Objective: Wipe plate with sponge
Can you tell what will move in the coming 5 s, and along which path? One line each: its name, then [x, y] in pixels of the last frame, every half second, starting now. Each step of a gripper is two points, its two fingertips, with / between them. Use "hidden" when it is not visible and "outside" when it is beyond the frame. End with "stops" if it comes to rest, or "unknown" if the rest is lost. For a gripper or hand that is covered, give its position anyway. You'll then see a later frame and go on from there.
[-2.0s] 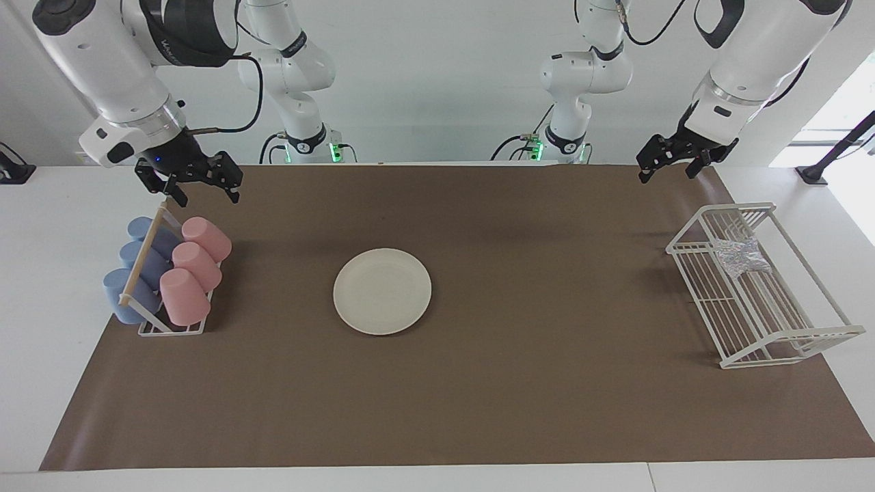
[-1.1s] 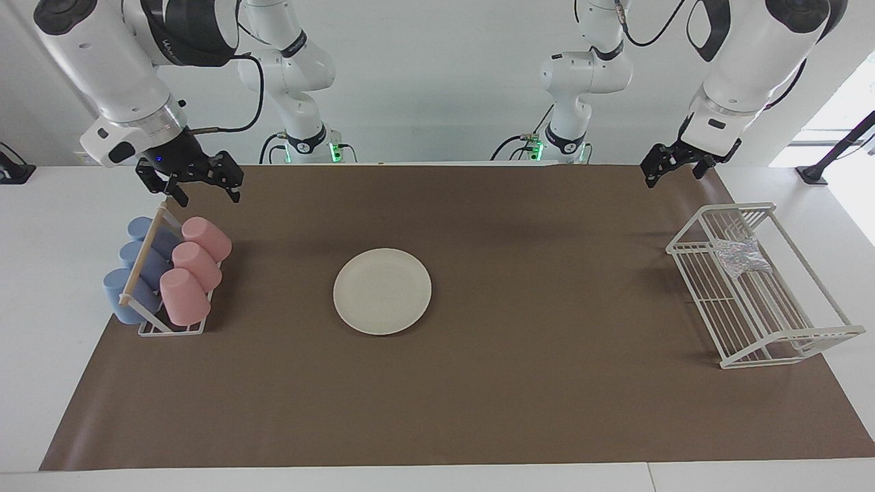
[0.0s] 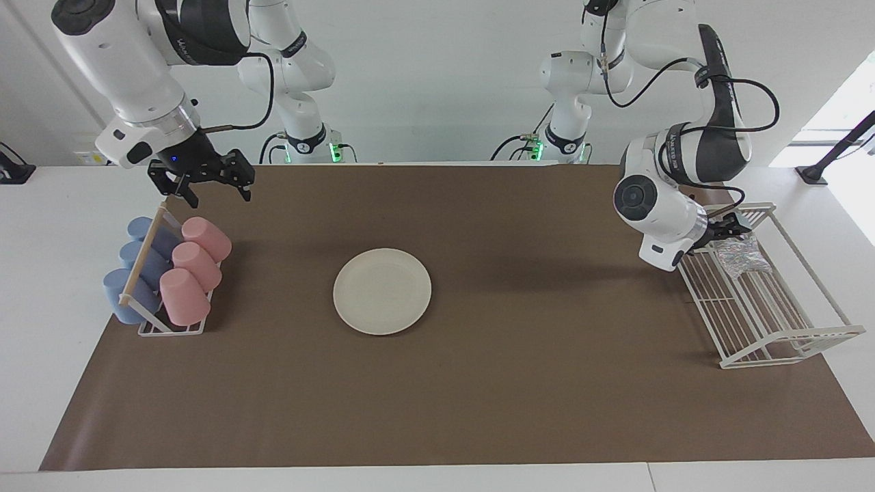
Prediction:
silver mesh sponge: [741, 256] [741, 256] [746, 256] [744, 251] [705, 216] [629, 199] [568, 195] [507, 186] [479, 183] [467, 183] [465, 187]
robot's left gripper: [696, 252]/[740, 236] [709, 251]/[733, 242] [720, 249]/[722, 248] [726, 237]/[728, 236] [692, 197]/[695, 196] [634, 179]/[636, 179] [579, 178]/[580, 178] [522, 166]/[523, 167] [496, 165]/[496, 166] [485, 167]/[485, 168] [480, 168]/[481, 169]
robot's right gripper: [200, 205]/[249, 199] [179, 220]/[234, 211] [172, 222]/[227, 216] [211, 205]/[249, 213] [238, 192]/[251, 220] [258, 178]/[260, 213] [271, 181]/[273, 216] [357, 187]/[362, 217] [386, 196]/[391, 229] [385, 185]/[391, 219] [405, 168]/[411, 202]

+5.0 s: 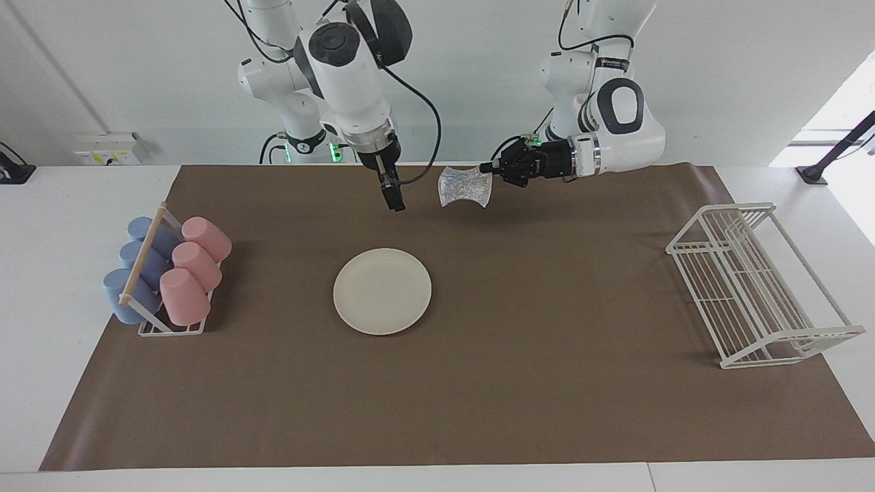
silver mesh sponge: [465, 187] [457, 182] [459, 183] [461, 185] [461, 186] [444, 197] [418, 231] [399, 257] [381, 268] [375, 272] [410, 266]
robot's left gripper: [480, 168]/[480, 169] [476, 164]/[476, 166] [475, 161]/[475, 163] [475, 161]/[475, 162] [475, 161]/[475, 163] [477, 151]/[478, 172] [481, 150]/[485, 177] [484, 156]/[495, 180] [510, 162]/[529, 183] [547, 176]/[572, 192] [576, 192]/[606, 201]
robot's right gripper: [407, 168]/[412, 201] [433, 157]/[435, 191] [445, 165]/[447, 197] [449, 183]/[450, 189] [450, 185]/[450, 187] [442, 191]/[442, 193] [394, 244]/[395, 245] [394, 265]/[395, 266] [369, 277]/[369, 278] [360, 282]/[361, 283] [400, 274]/[400, 275]

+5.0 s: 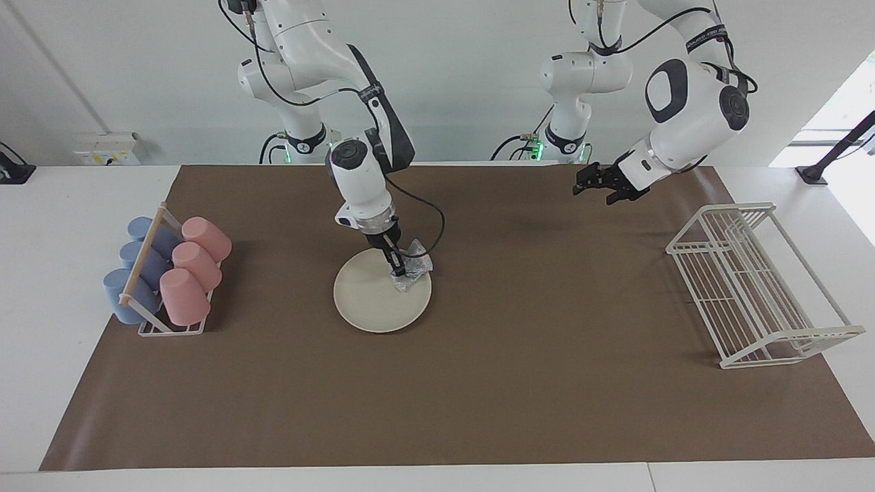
silver mesh sponge: [412, 265] [381, 277] [380, 277] [417, 261] [442, 236] [477, 206] [480, 205] [480, 205] [480, 206] [479, 207] [497, 209]
robot's left gripper: [575, 191]/[606, 200] [577, 199]/[608, 204] [583, 206]/[615, 210] [583, 207]/[615, 210] [582, 207]/[613, 208] [554, 197]/[575, 203] [531, 190]/[546, 200] [489, 194]/[507, 206] [490, 198]/[495, 202] [491, 198]/[492, 198] [507, 203]/[507, 203]
robot's right gripper: [400, 274]/[400, 275] [365, 289]/[366, 290] [386, 281]/[386, 282] [405, 271]/[406, 272] [427, 244]/[427, 246] [469, 206]/[469, 207] [468, 209]/[468, 210] [468, 209]/[468, 210] [467, 209]/[467, 211] [466, 208]/[466, 212] [395, 201]/[415, 226]

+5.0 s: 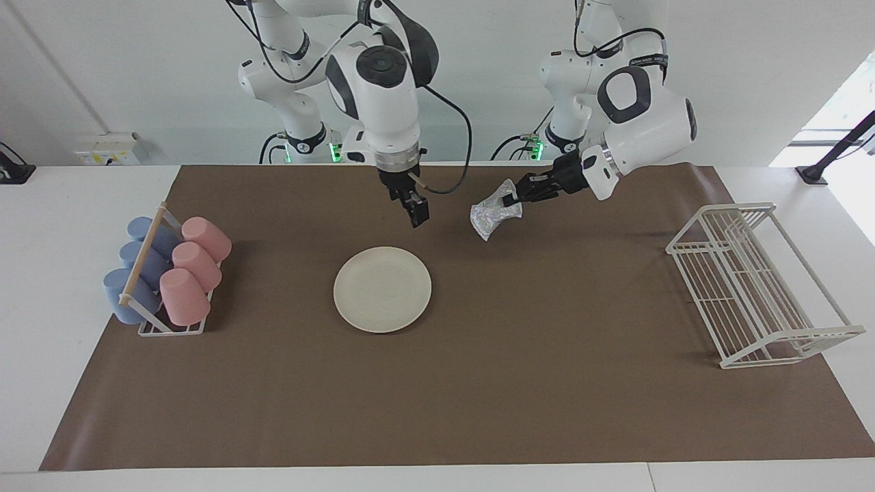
silver mesh sponge: [495, 209] [535, 213] [586, 207] [667, 204] [731, 229] [753, 243] [749, 249] [742, 251] stops
robot's left gripper: [505, 202]/[506, 202] [552, 206]/[553, 206] [613, 192]/[615, 192] [676, 189]/[678, 188] [727, 213]/[730, 212] [747, 233]/[750, 232] [732, 242]/[734, 241] [726, 247]/[737, 242] [707, 253]/[751, 233] [698, 253]/[742, 230] [677, 216]/[715, 196]
robot's right gripper: [399, 201]/[417, 225] [298, 201]/[336, 216] [224, 207]/[268, 210] [214, 200]/[261, 197] [202, 186]/[251, 184] stops

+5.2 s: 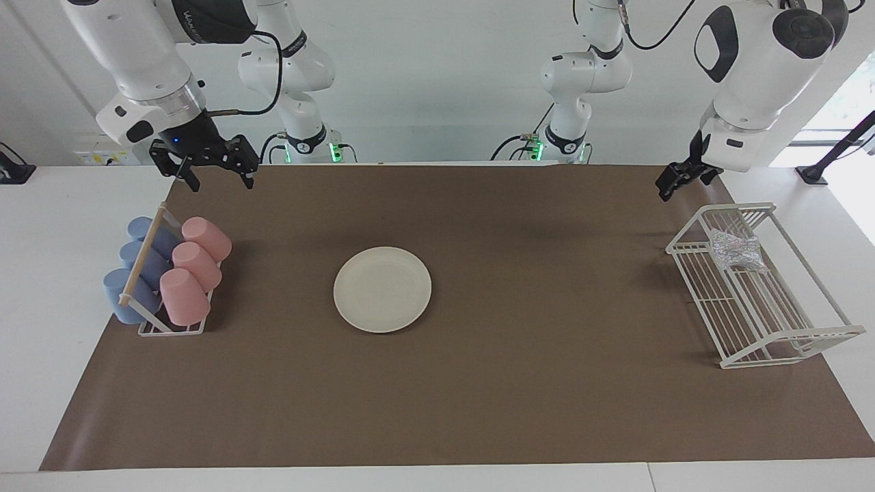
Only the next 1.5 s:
robot's left gripper: [667, 197]/[705, 182] [650, 175]/[691, 170] [648, 181]/[689, 175] unknown

